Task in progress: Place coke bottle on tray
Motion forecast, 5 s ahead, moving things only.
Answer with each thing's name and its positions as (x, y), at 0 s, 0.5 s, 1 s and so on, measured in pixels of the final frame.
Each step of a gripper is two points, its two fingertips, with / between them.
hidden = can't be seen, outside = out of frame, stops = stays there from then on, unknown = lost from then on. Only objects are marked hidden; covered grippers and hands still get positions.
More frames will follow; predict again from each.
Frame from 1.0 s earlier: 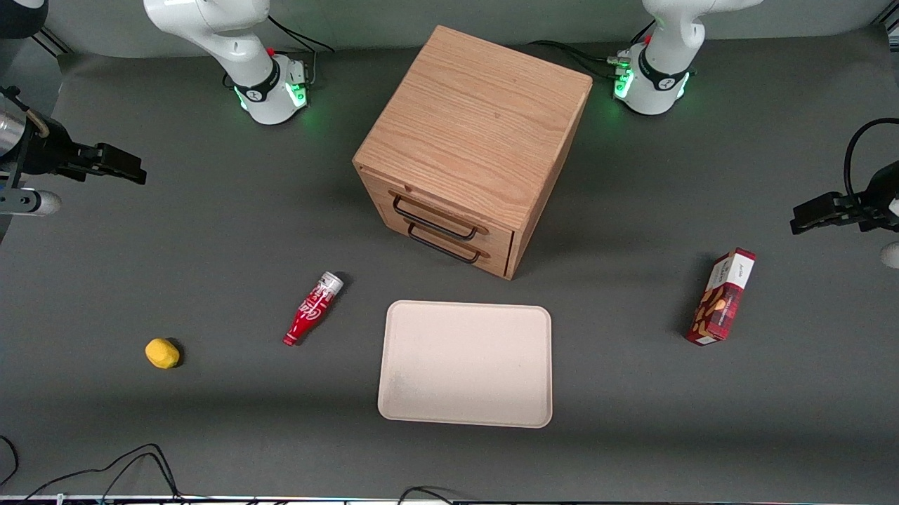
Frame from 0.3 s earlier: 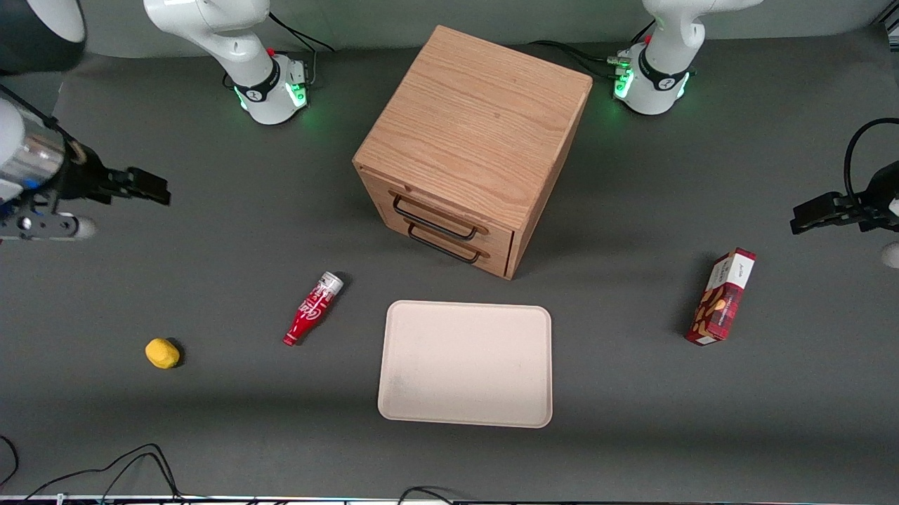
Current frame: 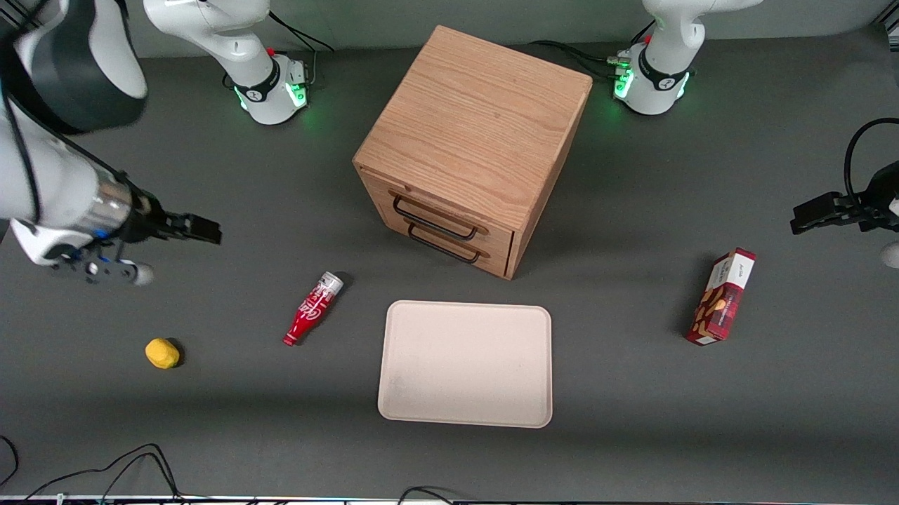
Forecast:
red coke bottle: (313, 307) (313, 307) (313, 307) (313, 307) (313, 307) (313, 308) (313, 310) (284, 298) (301, 309) (344, 331) (387, 353)
gripper: (170, 234)/(218, 238) (259, 278)/(300, 292) (297, 293)/(332, 312) (302, 292)/(335, 312) (295, 298)/(323, 320) (302, 300)/(326, 322) (308, 304)/(323, 317) (282, 297)/(300, 313) (235, 265)/(258, 284) (314, 308)/(338, 324) (382, 352)/(404, 361)

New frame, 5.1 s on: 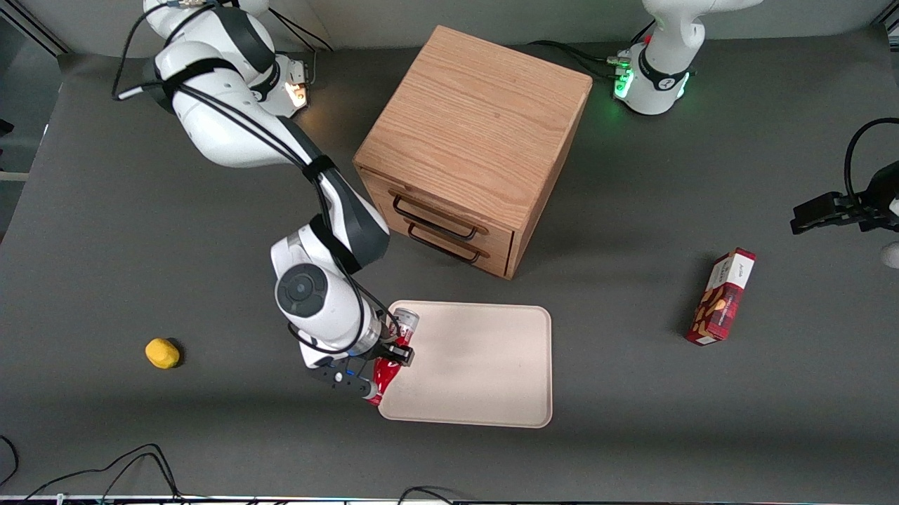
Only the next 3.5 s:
gripper: (383, 352)/(405, 360) (390, 354)/(412, 357) (392, 356)/(415, 359) (385, 356)/(421, 360) (344, 336)/(385, 343) (242, 271)/(287, 283) (149, 221)/(199, 231) (115, 206)/(170, 211)

